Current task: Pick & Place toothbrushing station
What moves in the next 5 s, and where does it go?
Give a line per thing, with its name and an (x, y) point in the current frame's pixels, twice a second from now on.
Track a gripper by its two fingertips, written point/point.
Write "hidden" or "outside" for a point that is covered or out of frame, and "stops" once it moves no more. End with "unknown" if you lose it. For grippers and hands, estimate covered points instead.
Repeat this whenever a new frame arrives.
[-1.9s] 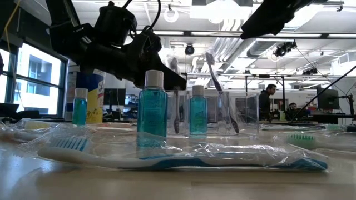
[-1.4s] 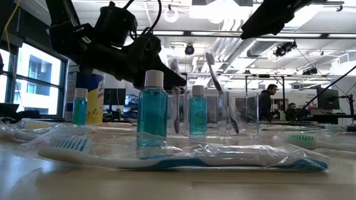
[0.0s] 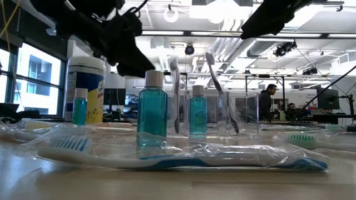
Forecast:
small blue mouthwash bottle: (80, 107) (80, 107) (80, 107) (80, 107) (80, 107) (80, 107) (81, 107) (108, 58) (160, 35) (204, 39) (201, 58)
robot's left gripper: (153, 76)/(153, 68) (110, 79)/(101, 75) (93, 81)/(81, 80) (92, 82)/(80, 81) (89, 91)/(77, 91) (89, 98)/(77, 100) (86, 98)/(80, 99) (112, 49)/(110, 46) (159, 28)/(160, 22) (198, 33)/(200, 27) (198, 52)/(200, 47)
robot's right gripper: (242, 30)/(241, 38) (242, 32)/(241, 39) (239, 38)/(239, 44) (239, 40)/(238, 45) (238, 39)/(238, 45) (238, 38)/(237, 44) (238, 38)/(237, 44) (238, 38)/(237, 44) (241, 39)/(243, 45) (248, 45)/(251, 49) (248, 45)/(251, 50)

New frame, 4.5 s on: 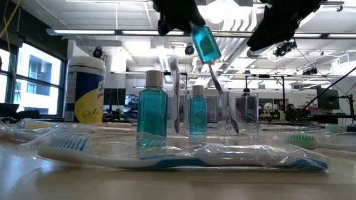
small blue mouthwash bottle: (204, 39) (201, 58) (199, 74) (197, 88) (199, 99) (201, 109) stops
robot's left gripper: (198, 33)/(200, 27) (198, 52)/(200, 47) (194, 73)/(197, 69) (193, 83)/(196, 79) (192, 87)/(197, 82) (192, 86)/(196, 82) (192, 66)/(195, 61) (168, 49)/(168, 48) (132, 25)/(132, 24) (105, 22)/(104, 20) (103, 57)/(100, 52)
robot's right gripper: (248, 45)/(251, 49) (248, 45)/(251, 50) (248, 46)/(252, 50) (249, 46)/(252, 50) (249, 47)/(252, 51) (250, 47)/(252, 51) (253, 42)/(255, 47) (287, 52)/(286, 59) (325, 56)/(315, 72) outside/(343, 75) (336, 80)/(313, 98)

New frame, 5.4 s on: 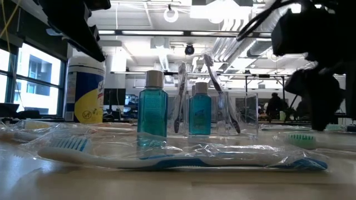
wrapped green and white toothbrush: (324, 143) (324, 143) (324, 143) (324, 142) (317, 57) (289, 33) (293, 30) (292, 9) (287, 16) (261, 35) (235, 53)
robot's left gripper: (103, 58)/(99, 53) (100, 48)/(94, 40) (105, 46)/(99, 37) (103, 69)/(97, 64) (103, 71)/(97, 66) (103, 71)/(97, 66) (103, 71)/(97, 66) (103, 71)/(97, 66) (103, 71)/(97, 66) (106, 68)/(101, 62) (111, 61)/(105, 53)
robot's right gripper: (347, 119)/(316, 129) (350, 150)/(317, 149) (334, 154)/(320, 151) (331, 151)/(331, 151) (296, 61)/(296, 61) (273, 13)/(273, 13) (269, 4)/(269, 4) outside outside outside (222, 28)/(222, 29)

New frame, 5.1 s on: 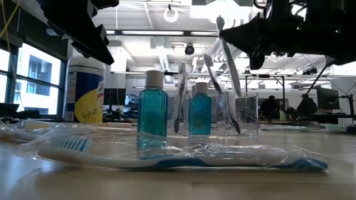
wrapped green and white toothbrush: (230, 57) (228, 71) (227, 82) (226, 89) (227, 92) stops
robot's left gripper: (110, 61)/(105, 52) (111, 60)/(105, 52) (111, 60)/(105, 52) (111, 61)/(105, 52) (111, 61)/(105, 52) (111, 61)/(105, 53) (117, 63)/(112, 56) (133, 74)/(131, 70) (141, 77)/(140, 74) (143, 80)/(142, 77) (146, 76)/(145, 74)
robot's right gripper: (221, 34)/(220, 34) (215, 49)/(215, 49) (215, 53)/(214, 56) (216, 49)/(214, 60) (224, 36)/(222, 47) (247, 34)/(250, 39) (256, 37)/(264, 39) (254, 58)/(262, 60) (251, 92)/(259, 92) (252, 96)/(261, 97) (252, 120)/(260, 119)

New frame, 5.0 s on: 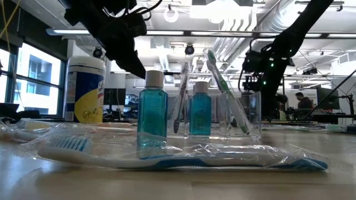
wrapped black and white toothbrush: (274, 127) (274, 127) (274, 127) (273, 122) (264, 82) (257, 37) (259, 9) (228, 9) (212, 11) (211, 13) (208, 14)
robot's left gripper: (146, 76)/(145, 74) (150, 73)/(149, 70) (150, 73)/(149, 70) (150, 73)/(149, 70) (150, 73)/(149, 70) (148, 27)/(146, 20) outside outside outside outside outside
robot's right gripper: (252, 120)/(260, 119) (251, 127)/(258, 125) (257, 125)/(257, 125) (258, 121)/(258, 121) (250, 77)/(250, 77) (243, 25)/(243, 25) outside outside outside outside outside

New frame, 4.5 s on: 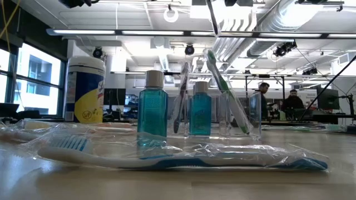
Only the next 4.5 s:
wrapped black and white toothbrush: (211, 13) (208, 14) (206, 16) (208, 16) (207, 18) (204, 23) (164, 26) (170, 43) (168, 60) (171, 74)
robot's left gripper: outside outside outside outside outside outside outside (179, 20)/(179, 20) (173, 39)/(173, 38) (177, 54)/(177, 53)
robot's right gripper: outside outside outside outside outside outside outside/(219, 4) (221, 4)/(221, 15) stops

